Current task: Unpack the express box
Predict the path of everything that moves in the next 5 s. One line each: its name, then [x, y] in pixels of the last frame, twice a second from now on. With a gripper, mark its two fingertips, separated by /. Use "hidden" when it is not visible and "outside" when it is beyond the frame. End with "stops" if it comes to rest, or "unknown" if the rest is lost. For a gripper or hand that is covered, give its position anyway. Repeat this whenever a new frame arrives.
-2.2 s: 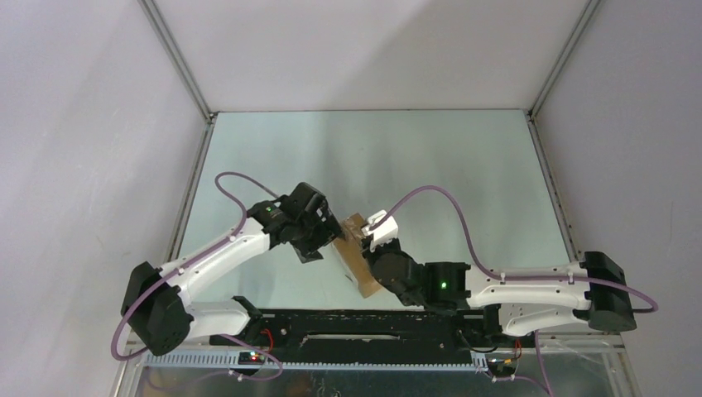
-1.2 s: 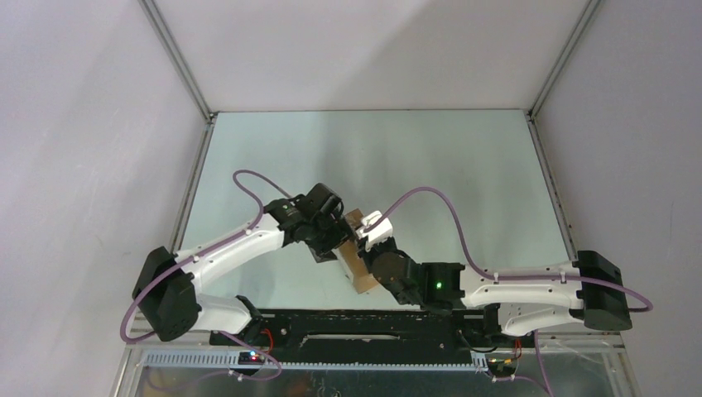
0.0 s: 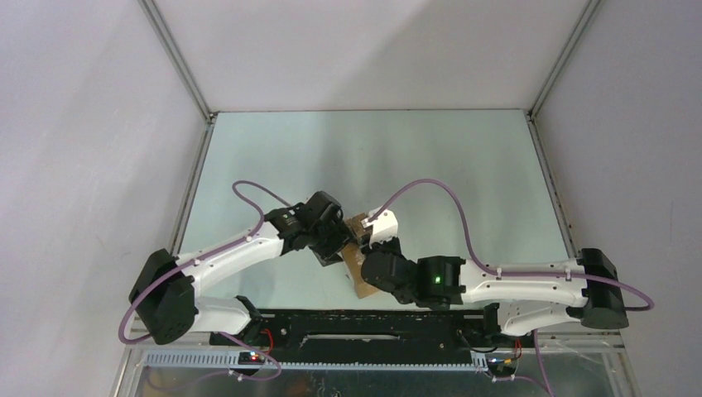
brown cardboard box: [365, 256] [365, 253] [364, 251] [356, 242] [355, 241] [354, 237] [353, 233] [348, 233] [354, 234] stops
red and black utility knife: hidden hidden hidden hidden hidden hidden [403, 283] [411, 244] hidden hidden hidden
robot's left gripper: [341, 256]/[357, 242] [341, 252]/[355, 237] [339, 250]/[356, 232] [327, 244]/[347, 224] [329, 241]/[345, 225] [330, 243]/[346, 227] [324, 234]/[342, 216] [318, 231]/[344, 214] [330, 228]/[356, 215] [340, 222]/[365, 211] [335, 208]/[360, 194]
robot's right gripper: [365, 246]/[371, 243] [367, 244]/[372, 241] [372, 245]/[379, 242] [365, 247]/[371, 244] [369, 249]/[375, 246] [380, 262]/[386, 259] [397, 279]/[402, 276] [407, 241]/[413, 239] [386, 233]/[392, 231] [380, 248]/[386, 246] [373, 251]/[379, 249]

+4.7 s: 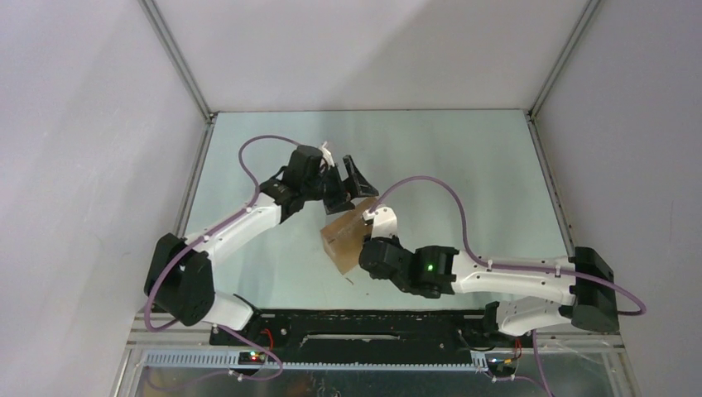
brown cardboard box: [358, 235] [358, 235] [358, 235] [355, 230] [354, 227] [353, 224] stops
red and black utility knife: hidden hidden [404, 170] [385, 187] [380, 195] [379, 200] hidden hidden [370, 218] stops
robot's left gripper: [355, 205]/[376, 193] [307, 213]/[335, 198] [311, 264]/[341, 259] [315, 266]/[343, 259] [306, 241]/[333, 231] [306, 232]/[333, 220] [311, 219]/[338, 205] [318, 207]/[346, 194] [323, 213]/[351, 203] [324, 213]/[347, 205] [325, 213]/[340, 206]
robot's right gripper: [368, 256]/[374, 253] [398, 235]/[404, 234] [396, 166]/[402, 165] [368, 182]/[373, 180] [381, 210]/[386, 208] [393, 209]/[399, 207] [365, 205]/[371, 204] [361, 207]/[367, 206] [358, 212]/[364, 210] [357, 215]/[363, 213] [356, 219]/[362, 217]

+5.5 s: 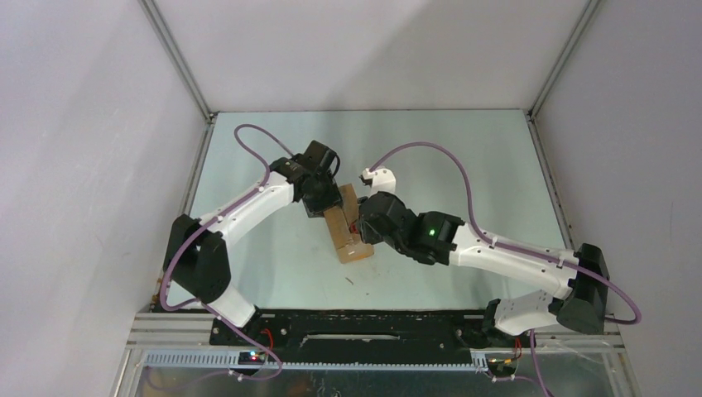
red and black utility knife: [369, 225] [371, 229] [374, 233] [379, 237] [392, 249] [396, 247] [382, 223] [374, 220] [373, 218] [375, 228] [374, 255]
robot's left gripper: [324, 213]/[339, 206] [323, 215]/[338, 208] [323, 219]/[337, 211] [323, 219]/[338, 211] [317, 211]/[331, 202] [311, 203]/[340, 191] [328, 191]/[350, 200] [350, 212]/[362, 227] [364, 219]/[368, 229] [366, 233]/[367, 233] [366, 265]/[366, 266]
robot's right gripper: [359, 225]/[365, 223] [360, 227]/[366, 225] [368, 236]/[373, 235] [372, 241]/[378, 240] [394, 272]/[400, 270] [398, 251]/[403, 250] [381, 221]/[384, 220] [379, 222]/[381, 221] [380, 219]/[381, 217] [380, 225]/[387, 216] [382, 266]/[385, 251]

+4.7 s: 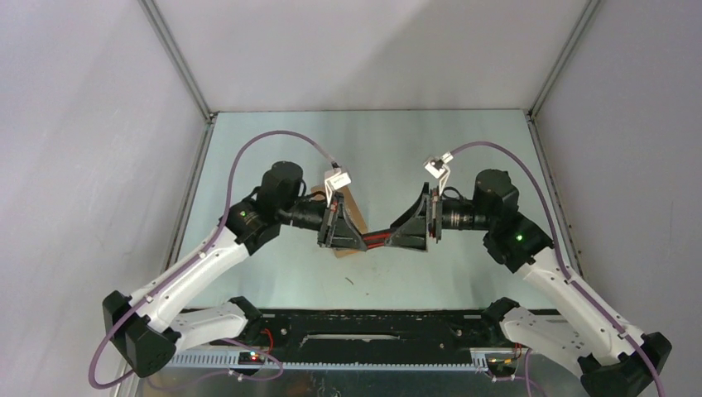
red and black utility knife: [376, 238] [373, 271] [373, 280] [390, 283] [392, 284] [388, 280] [384, 272] [383, 265] [388, 259] [390, 260] [391, 251]
robot's left gripper: [367, 245]/[367, 246] [362, 277]/[362, 277] [360, 284]/[360, 285] [369, 282]/[369, 283] [370, 281]/[370, 282] [369, 277]/[369, 277] [365, 268]/[365, 269] [366, 262]/[366, 263] [321, 206]/[350, 206] [285, 180]/[314, 169] [295, 199]/[315, 189]
robot's right gripper: [384, 241]/[389, 227] [379, 282]/[382, 269] [377, 293]/[380, 283] [365, 285]/[367, 277] [366, 286]/[367, 278] [374, 290]/[375, 281] [383, 285]/[386, 277] [384, 271]/[385, 268] [391, 263]/[393, 263] [391, 266]/[393, 267] [390, 253]/[392, 255]

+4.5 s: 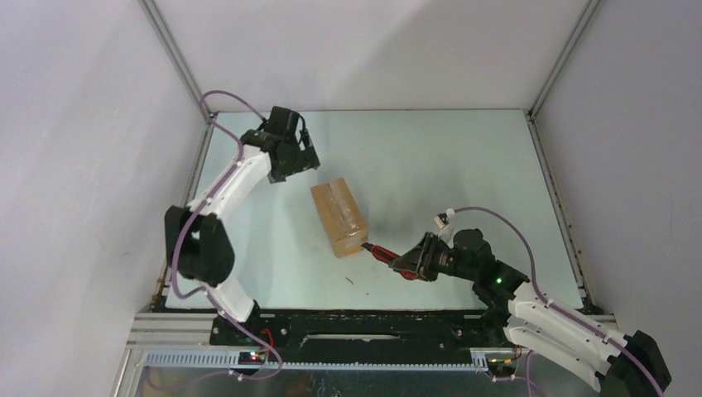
red and black utility knife: [391, 260] [392, 250] [395, 246] [397, 246] [397, 247] [393, 249] stops
robot's left gripper: [286, 178]/[314, 168] [295, 200]/[314, 190] [280, 209]/[307, 193] [256, 211]/[286, 193] [277, 222]/[307, 204] [309, 229]/[335, 210] [318, 228]/[332, 216] [323, 223]/[330, 218] [317, 231]/[339, 212] [325, 230]/[347, 212] [326, 232]/[340, 220]
robot's right gripper: [390, 265]/[393, 267] [390, 253]/[393, 255] [394, 250]/[396, 252] [396, 250]/[398, 252] [396, 252]/[398, 254] [393, 254]/[395, 256] stops

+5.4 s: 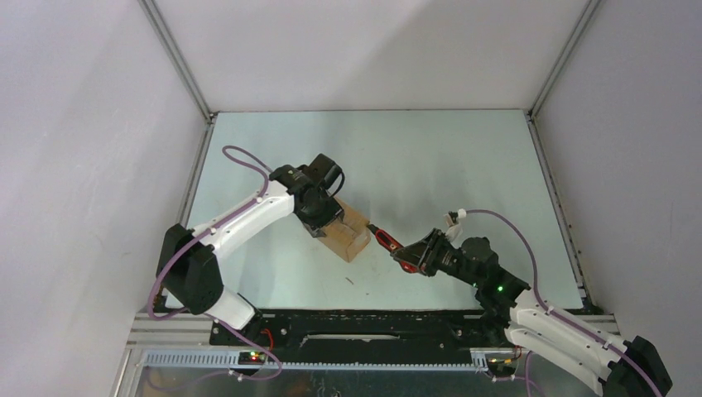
robot's right gripper: [392, 253]/[394, 255] [393, 256]/[395, 258] [393, 254]/[394, 256] [390, 254]/[391, 256] [388, 256]/[389, 258] [379, 260]/[380, 262] [383, 261]/[385, 263] [384, 259]/[386, 261] [386, 255]/[387, 256] [383, 261]/[385, 263] [383, 264]/[385, 266]

